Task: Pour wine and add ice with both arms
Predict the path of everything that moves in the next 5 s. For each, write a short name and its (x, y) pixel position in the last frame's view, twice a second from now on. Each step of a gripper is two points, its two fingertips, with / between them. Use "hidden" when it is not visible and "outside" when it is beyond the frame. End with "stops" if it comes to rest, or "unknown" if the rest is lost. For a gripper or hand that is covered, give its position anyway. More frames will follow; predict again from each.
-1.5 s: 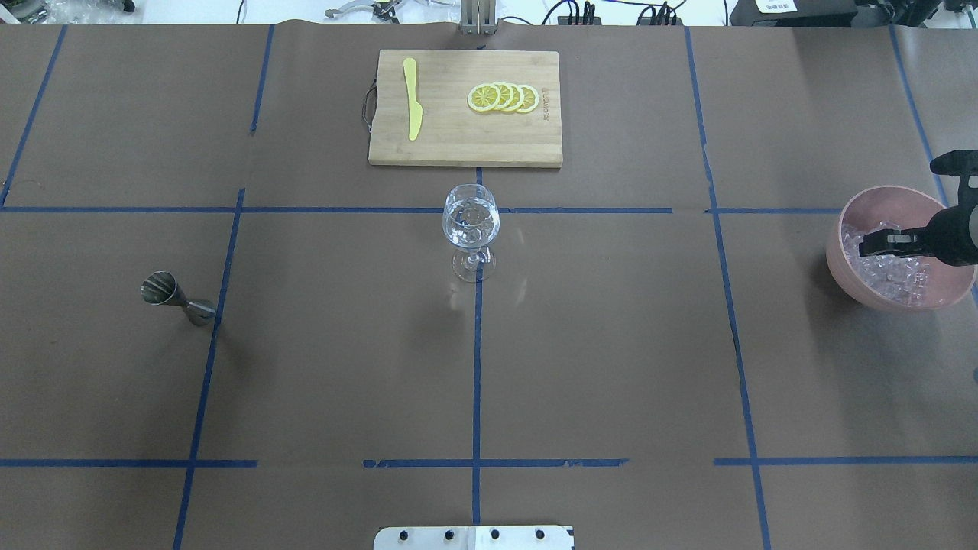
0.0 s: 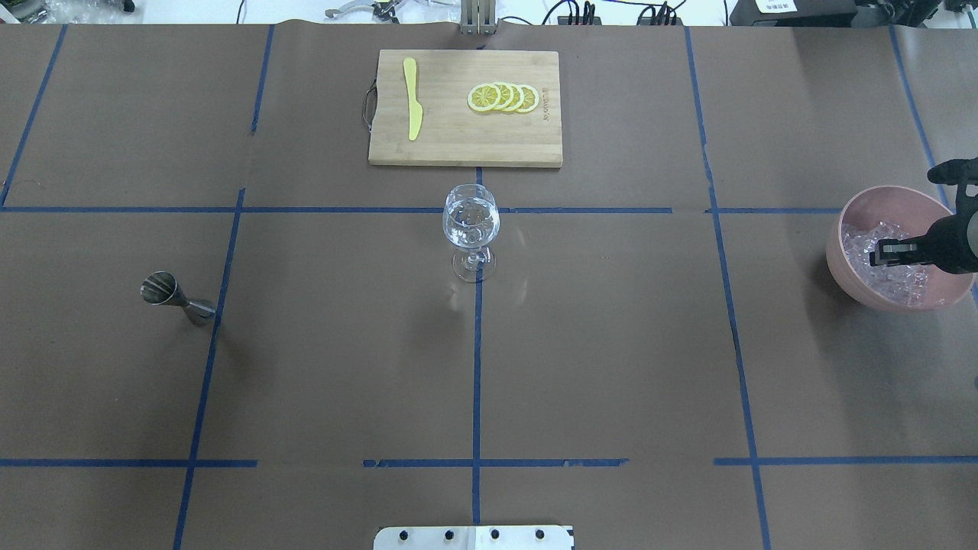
clear ice cube: (870, 257) (873, 237) (845, 218) (751, 202) (656, 186) (553, 204) (481, 210) (465, 194) (468, 197) (469, 202) (469, 217)
robot's right gripper: (872, 259)/(885, 259) (871, 245)/(883, 245) (869, 204)/(881, 205) (769, 158)/(784, 159) (645, 170)/(660, 169) (536, 212)/(552, 211) (464, 204)/(480, 204) (449, 186)/(464, 186) (458, 186)/(473, 186) (462, 192)/(478, 191) (432, 195)/(499, 192)

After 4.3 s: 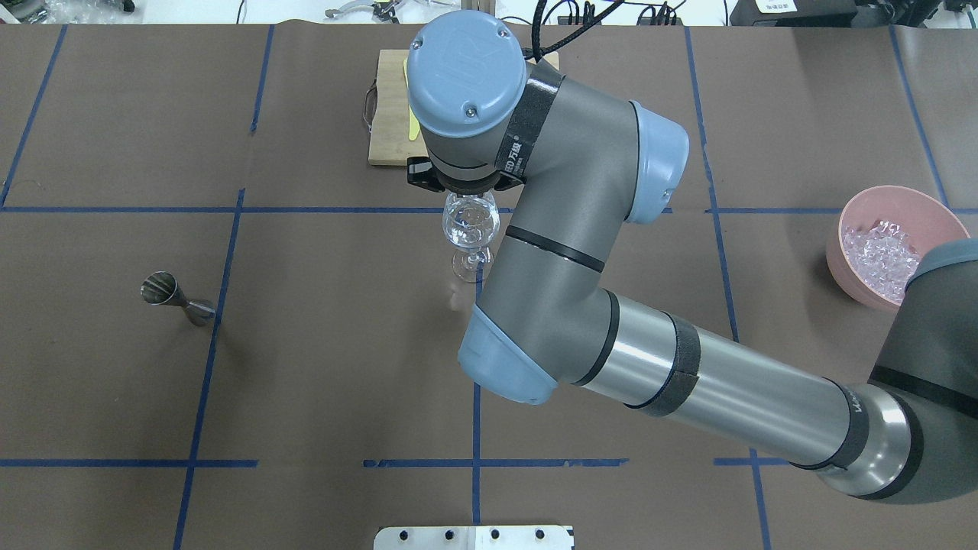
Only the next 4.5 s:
clear ice cube: (471, 199) (468, 210) (471, 222) stops
robot's right gripper: (462, 189)/(477, 189) (443, 195)/(492, 193) (446, 189)/(517, 187) (590, 146)/(661, 138) (793, 141)/(860, 118) outside outside outside stops

